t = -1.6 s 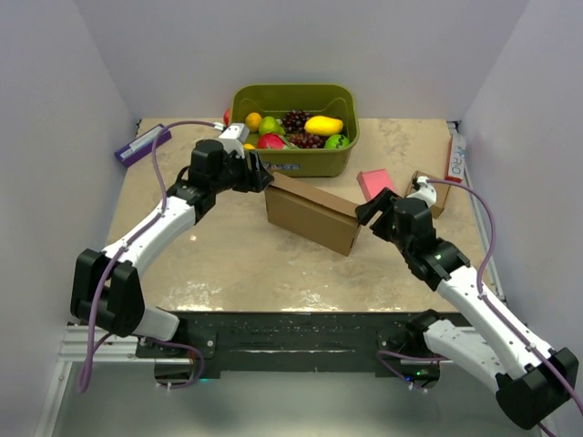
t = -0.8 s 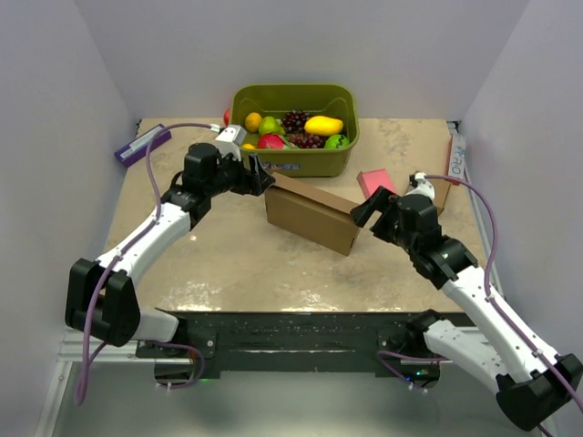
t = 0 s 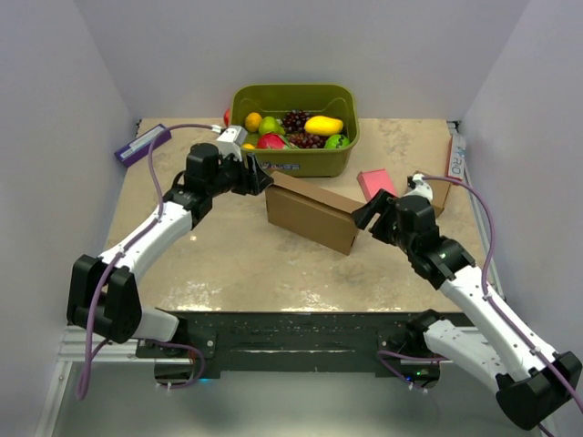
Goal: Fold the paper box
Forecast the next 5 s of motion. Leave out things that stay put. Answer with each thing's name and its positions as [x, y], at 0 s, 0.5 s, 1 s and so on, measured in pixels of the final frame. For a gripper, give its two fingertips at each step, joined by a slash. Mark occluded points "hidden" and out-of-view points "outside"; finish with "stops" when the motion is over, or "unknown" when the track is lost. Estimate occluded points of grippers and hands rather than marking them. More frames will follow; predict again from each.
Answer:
large brown cardboard box: [314, 212] [315, 210] [316, 208] [316, 207] [316, 207] [316, 207] [316, 207] [315, 206] [314, 203] stops
robot's left gripper: [258, 176]/[272, 179] [261, 177]/[272, 179] [265, 177]/[272, 178] [266, 176]/[273, 178] [266, 176]/[273, 178] [266, 177]/[273, 178] [267, 177]/[273, 178] [267, 176]/[272, 177] [266, 175]/[271, 176] [256, 173]/[271, 175] [253, 162]/[268, 164]
robot's right gripper: [354, 213]/[375, 223] [354, 215]/[367, 222] [353, 216]/[362, 220] [348, 214]/[369, 223] [354, 208]/[376, 217] [359, 210]/[381, 219] [363, 209]/[382, 217] [364, 207]/[375, 212] [362, 207]/[371, 210] [360, 203]/[365, 205] [360, 203]/[364, 204]

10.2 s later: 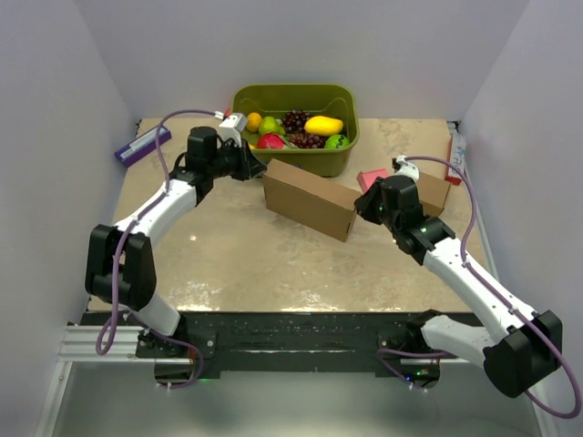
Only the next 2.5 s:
large brown cardboard box: [311, 199] [311, 198] [308, 211] [307, 219] stops
robot's left gripper: [263, 168]/[264, 168] [265, 165]/[265, 165] [256, 177]/[257, 178] [229, 224]/[249, 228] [200, 197]/[228, 197] [187, 184]/[218, 187]
robot's right gripper: [358, 204]/[362, 205] [356, 203]/[361, 205] [349, 215]/[352, 216] [348, 239]/[365, 240] [356, 212]/[382, 220] [409, 180]/[436, 193]

